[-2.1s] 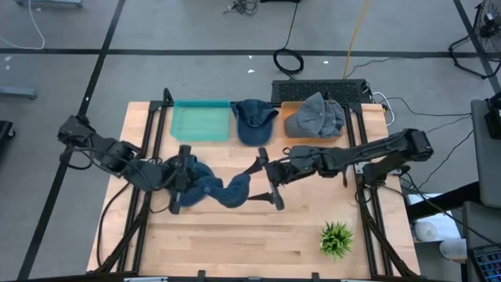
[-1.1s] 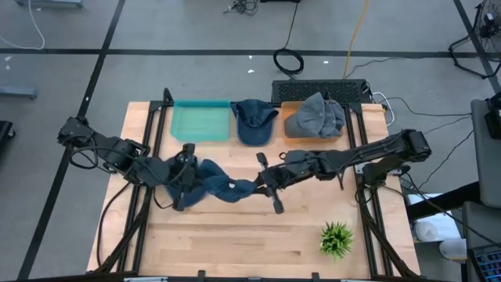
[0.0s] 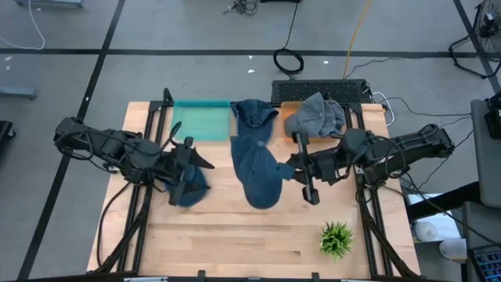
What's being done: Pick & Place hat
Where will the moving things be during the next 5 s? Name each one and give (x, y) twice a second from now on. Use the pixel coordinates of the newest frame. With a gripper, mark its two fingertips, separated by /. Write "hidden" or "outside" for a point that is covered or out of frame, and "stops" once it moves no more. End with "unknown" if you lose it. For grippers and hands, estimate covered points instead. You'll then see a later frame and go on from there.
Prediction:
blue baseball cap: (259, 172) (264, 163) (271, 169) (271, 176) (262, 176) (252, 167) (233, 134) (226, 120) (219, 106) (222, 104) (231, 106)
robot's left gripper: (215, 168)/(212, 187) (235, 168)/(231, 188) (248, 170)/(242, 190) (255, 187)/(243, 204) (246, 190)/(239, 198) (242, 190)/(242, 191) (230, 155)/(230, 155) (227, 140)/(227, 140) (226, 131)/(226, 131) (228, 126)/(228, 127) (238, 131)/(239, 131)
robot's right gripper: (274, 175)/(274, 175) (281, 164)/(281, 164) (295, 171)/(295, 171) (298, 180)/(298, 180) (287, 169)/(287, 169) (284, 164)/(284, 159) (278, 169)/(282, 150) (255, 165)/(261, 150) (253, 148)/(260, 137) (250, 136)/(257, 126) (250, 130)/(257, 121)

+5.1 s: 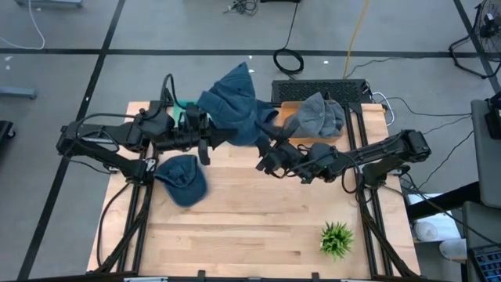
blue baseball cap: (233, 107) (232, 115) (252, 99) (260, 117) (264, 127) (256, 130) (251, 129) (248, 130) (238, 130) (227, 125) (218, 117)
robot's left gripper: (239, 131)/(239, 132) (239, 134)/(240, 141) (235, 138)/(236, 154) (226, 131)/(227, 147) (220, 110)/(224, 132) (225, 116)/(228, 140) (230, 121)/(232, 140) (228, 123)/(228, 124) (220, 108)/(220, 108) (221, 103)/(221, 103) (220, 100)/(220, 100)
robot's right gripper: (251, 130)/(256, 122) (261, 124)/(261, 124) (279, 112)/(279, 112) (292, 123)/(292, 123) (294, 136)/(294, 136) (285, 136)/(285, 136) (278, 136)/(278, 136) (277, 138)/(277, 138) (273, 144)/(276, 139) (273, 138)/(274, 137) (271, 142)/(276, 133)

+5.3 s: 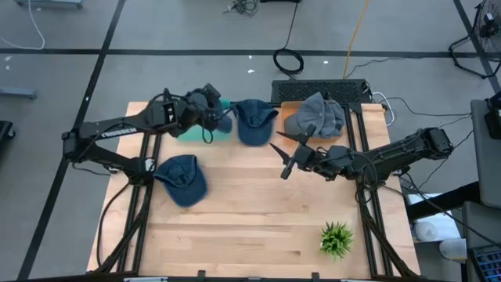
blue baseball cap: (213, 113) (211, 108) (209, 111) (202, 116) (195, 117) (191, 116) (190, 117) (193, 119) (195, 120) (197, 121) (202, 123)
robot's left gripper: (214, 95)/(214, 95) (215, 92)/(215, 92) (202, 98)/(202, 98) (187, 103)/(187, 103) (186, 99)/(183, 102) (186, 106)/(181, 116) (182, 111)/(187, 129) (168, 96)/(184, 108) (156, 88)/(174, 89) (182, 102)/(197, 109) (200, 106)/(211, 118)

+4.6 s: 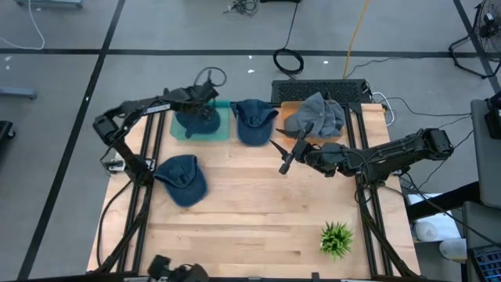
robot's left gripper: (188, 103)/(202, 111) (201, 106)/(212, 118) (199, 104)/(211, 115) (193, 109)/(206, 119) (189, 100)/(203, 110) (199, 115)/(211, 128) (205, 124)/(215, 139) (207, 138)/(215, 153) (204, 144)/(213, 158) (205, 150)/(213, 164) (207, 149)/(216, 162)
robot's right gripper: (270, 139)/(276, 130) (271, 136)/(276, 127) (271, 136)/(277, 127) (273, 137)/(278, 128) (272, 138)/(277, 129) (269, 144)/(275, 133) (267, 153)/(274, 135) (269, 159)/(274, 141) (268, 160)/(271, 144) (271, 168)/(268, 154) (269, 166)/(265, 151)

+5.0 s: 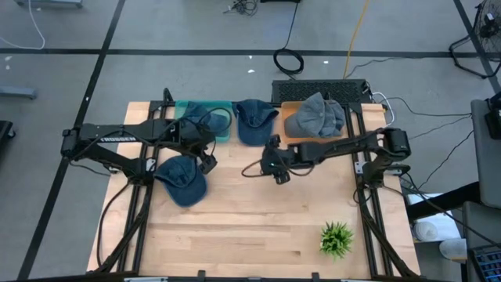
blue baseball cap: (254, 121) (254, 121) (254, 121) (254, 121) (255, 122) (256, 122) (257, 123) (258, 120) (256, 111) (262, 110) (268, 108)
robot's left gripper: (207, 149)/(216, 162) (208, 149)/(216, 164) (212, 145)/(220, 159) (212, 145)/(220, 159) (212, 146)/(221, 160) (212, 149)/(219, 163) (212, 149)/(219, 164) (212, 148)/(219, 163) (210, 140)/(217, 156) (218, 125)/(225, 142) (235, 112)/(241, 129)
robot's right gripper: (269, 166)/(265, 151) (270, 159)/(266, 144) (271, 153)/(267, 138) (272, 149)/(267, 135) (269, 143)/(262, 131) (266, 143)/(263, 138) (266, 142)/(266, 142) (262, 138)/(262, 138) (260, 131)/(260, 131) (264, 125)/(264, 125) (286, 116)/(286, 116)

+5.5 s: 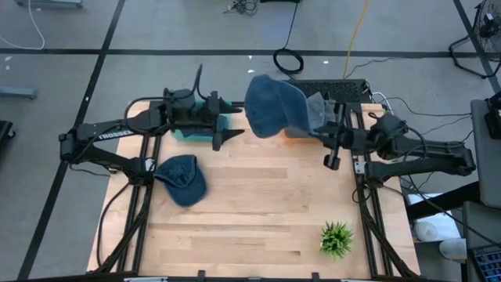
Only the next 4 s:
blue baseball cap: (275, 107) (277, 120) (271, 122) (267, 124) (246, 130) (227, 134) (208, 128) (202, 121) (202, 114)
robot's left gripper: (242, 111)/(244, 131) (247, 120)/(243, 141) (248, 127)/(241, 148) (246, 134)/(243, 144) (244, 137)/(244, 138) (215, 117)/(214, 118) (208, 111)/(208, 112) (203, 105)/(203, 106) (207, 100)/(207, 101)
robot's right gripper: (308, 130)/(308, 130) (311, 145)/(311, 145) (307, 146)/(307, 146) (306, 146)/(306, 146) (303, 150)/(303, 148) (299, 129)/(303, 119) (285, 136)/(292, 122) (278, 146)/(284, 133) (273, 160)/(276, 145)

